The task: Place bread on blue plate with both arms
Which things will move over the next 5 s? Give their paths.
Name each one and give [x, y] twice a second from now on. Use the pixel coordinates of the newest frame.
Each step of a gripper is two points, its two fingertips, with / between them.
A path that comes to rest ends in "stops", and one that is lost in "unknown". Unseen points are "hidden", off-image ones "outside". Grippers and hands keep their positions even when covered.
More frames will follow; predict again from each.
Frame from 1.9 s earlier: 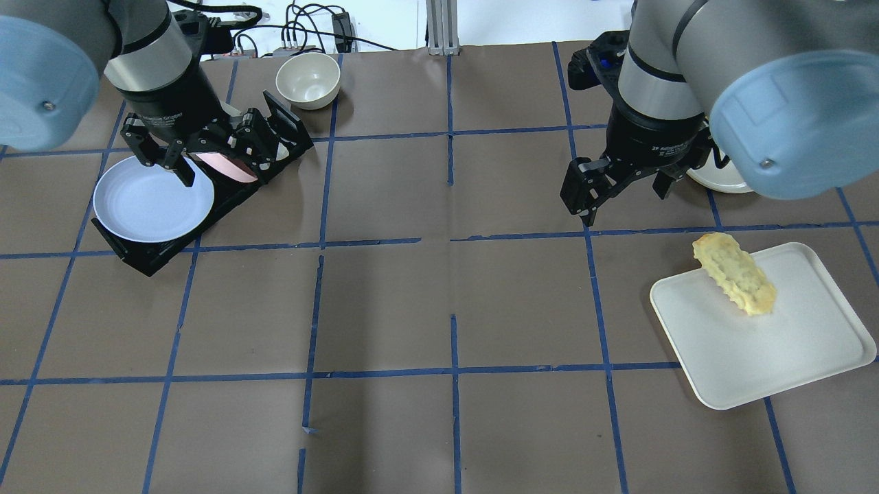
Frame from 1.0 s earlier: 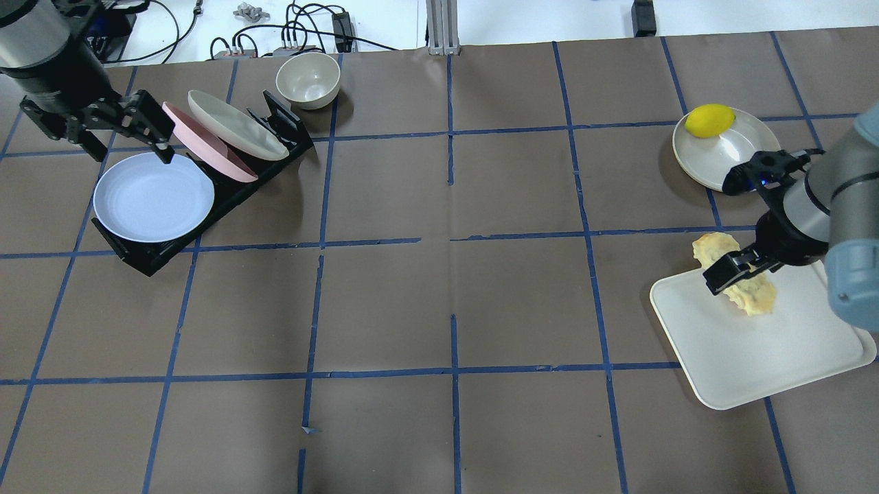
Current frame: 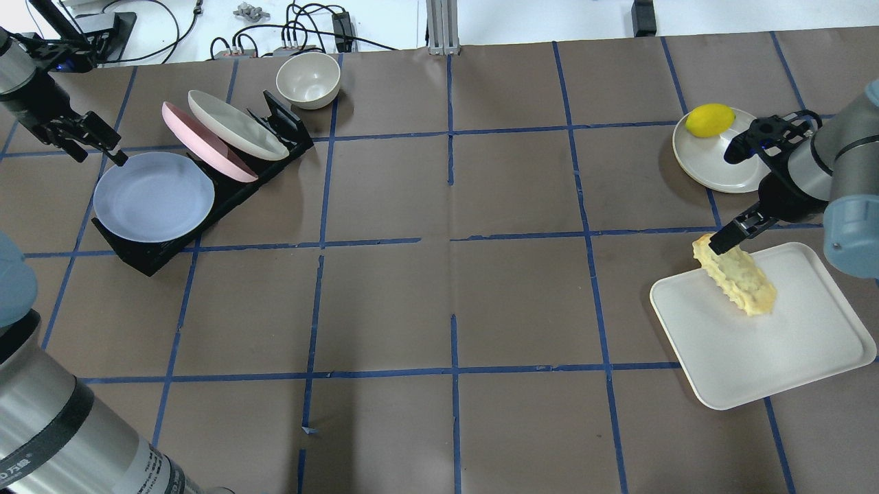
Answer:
blue plate: [154, 198] [154, 198] [154, 197] [150, 193] [142, 187] [156, 202] [231, 233] [340, 237] [431, 239] [454, 236] [461, 243]
yellow bread: [735, 273] [735, 273] [735, 273] [735, 267] [737, 229] [685, 196] [632, 200] [634, 204] [633, 211] [624, 217] [615, 219]
robot's left gripper: [80, 160]/[118, 163] [84, 182]/[116, 182] [109, 196]/[126, 194] [110, 182]/[114, 181] [100, 175]/[104, 174] [100, 186]/[104, 185] [188, 230]/[193, 229] [317, 245]/[323, 244] [387, 234]/[391, 233] [408, 232]/[414, 230] [371, 218]/[409, 210]
robot's right gripper: [715, 248]/[760, 222] [718, 257]/[756, 233] [724, 287]/[759, 265] [733, 286]/[750, 276] [744, 238]/[750, 235] [683, 202]/[690, 200] [631, 210]/[638, 208] [638, 210]/[645, 208] [633, 222]/[640, 220] [625, 228]/[632, 227] [619, 230]/[626, 229]

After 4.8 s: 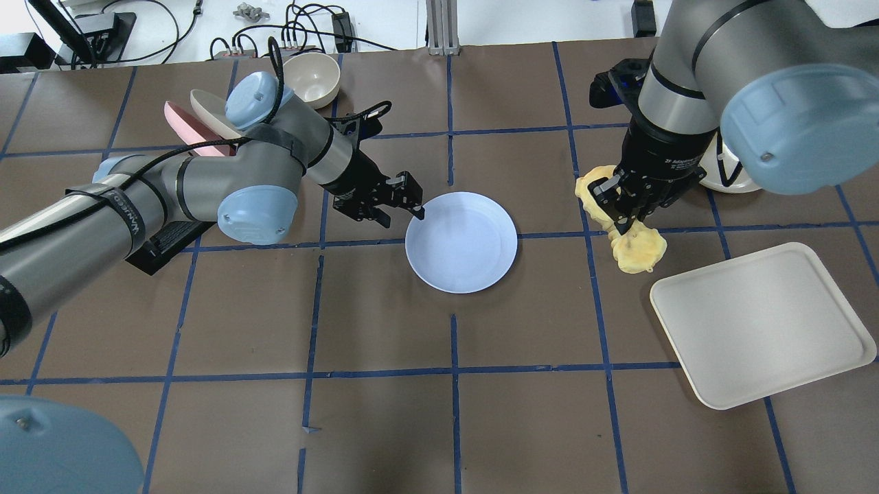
yellow bread: [621, 220] [601, 217] [562, 214] [518, 212] [473, 223] [459, 236] [466, 234] [478, 228] stops
robot's left gripper: [391, 224]/[419, 217] [313, 210]/[363, 205] [244, 189]/[304, 192] [222, 169]/[287, 172] [209, 170]/[274, 169] stops
robot's right gripper: [621, 230]/[628, 228] [605, 228]/[611, 226] [571, 224]/[577, 222] [521, 221]/[527, 219] [478, 229]/[483, 228] [456, 241]/[465, 238] [441, 233]/[479, 220] [444, 219]/[494, 202] [538, 193]/[597, 177] [591, 193]/[658, 179] [594, 197]/[663, 183]

